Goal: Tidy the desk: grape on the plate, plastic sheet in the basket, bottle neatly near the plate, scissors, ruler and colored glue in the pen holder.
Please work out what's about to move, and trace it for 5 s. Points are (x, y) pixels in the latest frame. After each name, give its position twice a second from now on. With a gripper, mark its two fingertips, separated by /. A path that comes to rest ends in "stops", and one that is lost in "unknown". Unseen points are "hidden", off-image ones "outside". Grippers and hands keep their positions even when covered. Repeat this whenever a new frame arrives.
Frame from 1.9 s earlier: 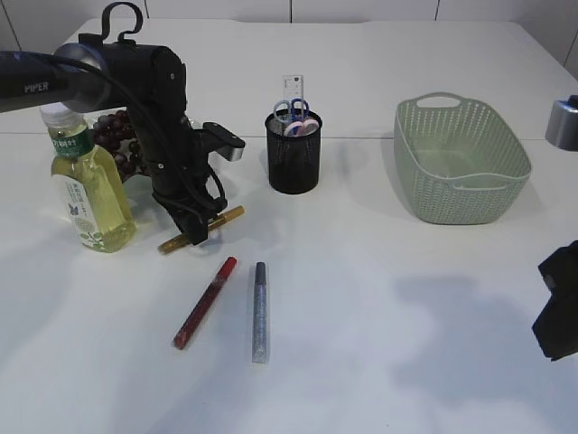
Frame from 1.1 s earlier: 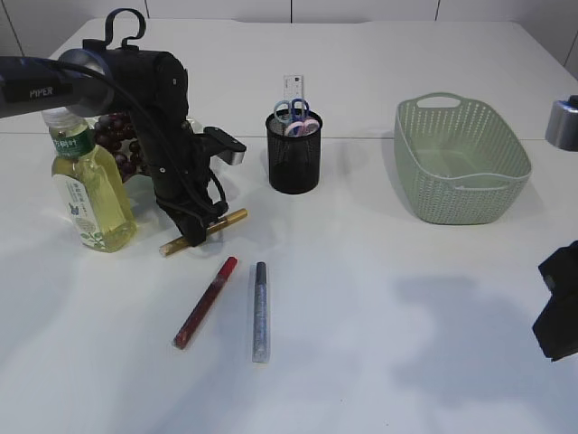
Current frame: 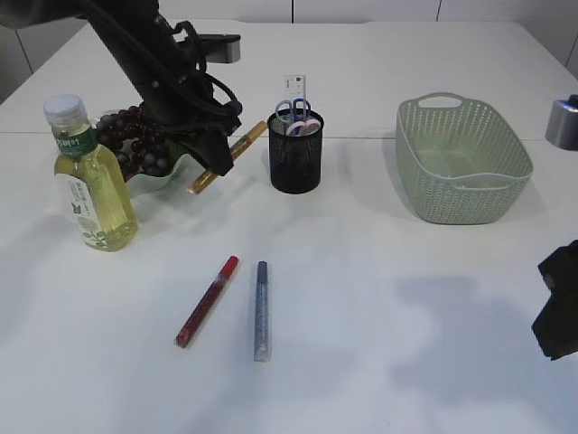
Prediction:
gold glitter glue pen: (228, 157) (228, 152) (240, 91) (260, 45) (291, 47) (296, 47) (298, 50) (295, 58) (291, 66) (293, 82) (294, 89)
robot's left gripper: (222, 170)/(228, 172) (225, 163)/(232, 164) (243, 113)/(250, 114) (267, 60)/(275, 60) (297, 54)/(305, 54) (304, 61)/(312, 61) (306, 62)/(314, 62) (304, 62)/(312, 61) (299, 73)/(307, 73) (298, 96)/(305, 96) (297, 100)/(310, 101)
robot's right gripper: (548, 343)/outside (540, 333)/outside (509, 285)/(552, 284) (507, 271)/(549, 269) (511, 250)/(553, 246) (512, 248)/(554, 244) (513, 247)/(555, 242) (513, 247)/(555, 242) (512, 244)/(553, 239) stops

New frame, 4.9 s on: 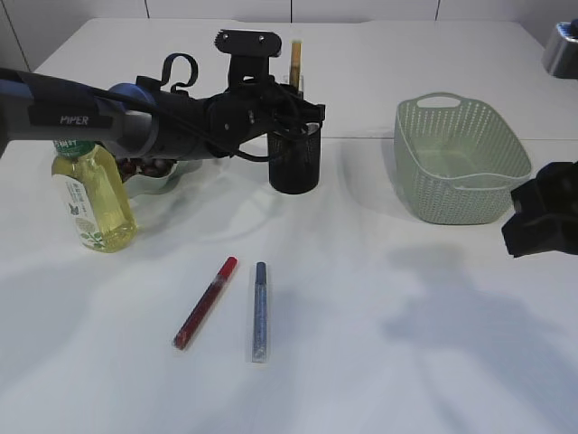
gold glitter glue pen: (294, 89) hidden (302, 145) stops
robot's left gripper: (298, 98)/(308, 99) (294, 103)/(312, 105) (258, 104)/(278, 106) (193, 195)/(215, 199) (199, 249)/(220, 256) (195, 272)/(215, 280) (205, 279)/(226, 285) (202, 284)/(223, 290) (197, 294)/(218, 300) (193, 289)/(214, 293) (199, 297)/(220, 301)
robot's right gripper: (513, 242)/(554, 237) (513, 242)/(555, 237) (510, 252)/(552, 249) (500, 262)/(543, 261) (509, 279)/(552, 277) stops

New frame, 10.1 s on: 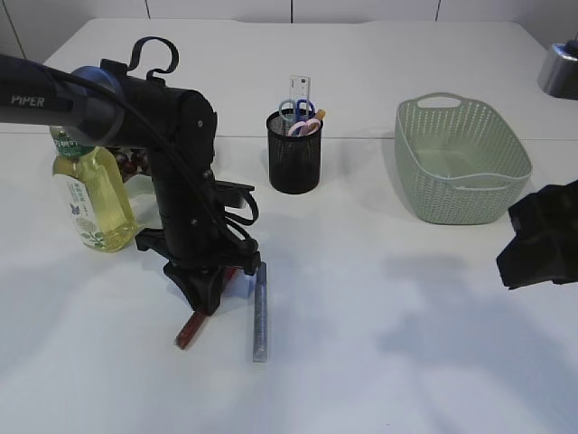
red glitter glue pen: (209, 304) (203, 285) (208, 234) (242, 138) (262, 49) (278, 42) (286, 57) (290, 96) (298, 139) (299, 146) (299, 146)
robot's left gripper: (206, 307)/(213, 309) (204, 288)/(211, 290) (215, 228)/(222, 230) (249, 150)/(255, 151) (267, 44)/(274, 44) (284, 40)/(290, 40) (293, 69)/(299, 69) (292, 78)/(302, 78) (285, 84)/(305, 86) (237, 151)/(262, 149) (230, 260)/(258, 260)
robot's right gripper: (507, 273)/(550, 271) (507, 273)/(550, 271) (507, 273)/(550, 271) (513, 270)/(555, 267) (519, 267)/(562, 263) (521, 257)/(563, 252) (519, 251)/(561, 245) (519, 249)/(561, 244) (518, 249)/(560, 243) (521, 253)/(563, 247) (566, 317)/outside

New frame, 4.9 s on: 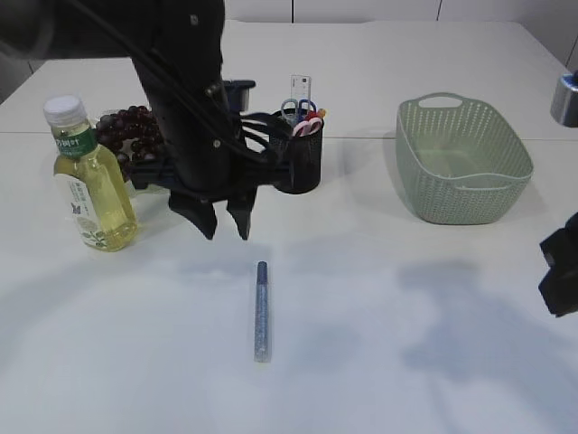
silver glitter glue pen: (260, 312) (260, 312) (260, 312) (260, 312) (260, 312) (260, 312) (262, 312) (262, 311) (259, 307) (249, 270) (234, 214)
robot's left gripper: (218, 232)/(246, 232) (234, 277)/(263, 277) (246, 300)/(273, 299) (254, 312)/(281, 310) (253, 317)/(280, 315) (254, 317)/(280, 315) (257, 320)/(276, 319) (260, 318)/(268, 318) (235, 321)/(242, 323) (253, 280)/(260, 282) (231, 233)/(238, 236)
robot's right gripper: (553, 300)/outside (562, 331)/outside (560, 330)/outside (559, 327)/outside (560, 326)/outside (559, 325)/outside (559, 324)/outside (560, 322)/outside (558, 320)/outside (558, 320)/outside (547, 303)/outside

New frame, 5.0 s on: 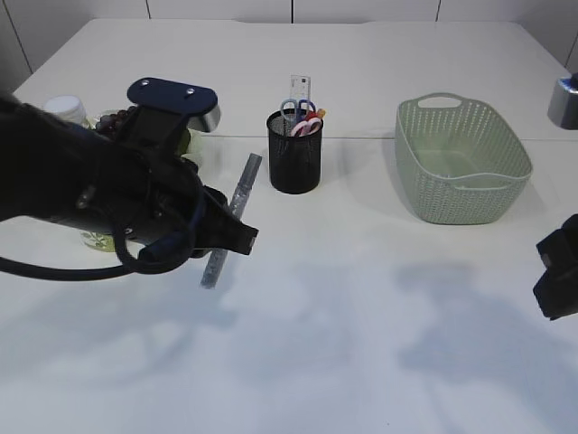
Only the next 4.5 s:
silver glitter glue pen: (231, 221) (263, 142) (279, 100) (294, 60) (281, 80) (282, 92) hidden (281, 143) stops
robot's left gripper: (231, 236)/(238, 239) (264, 153)/(272, 155) (280, 45)/(286, 45) (303, 71)/(310, 71) (288, 87)/(295, 87) (286, 96)/(295, 96) (272, 104)/(294, 106) (189, 74)/(218, 77) outside outside
robot's right gripper: (548, 305)/outside (544, 287)/outside (542, 282)/outside (550, 276)/outside (555, 273)/outside (556, 272)/outside (552, 264)/outside (548, 259)/outside (557, 271)/outside outside

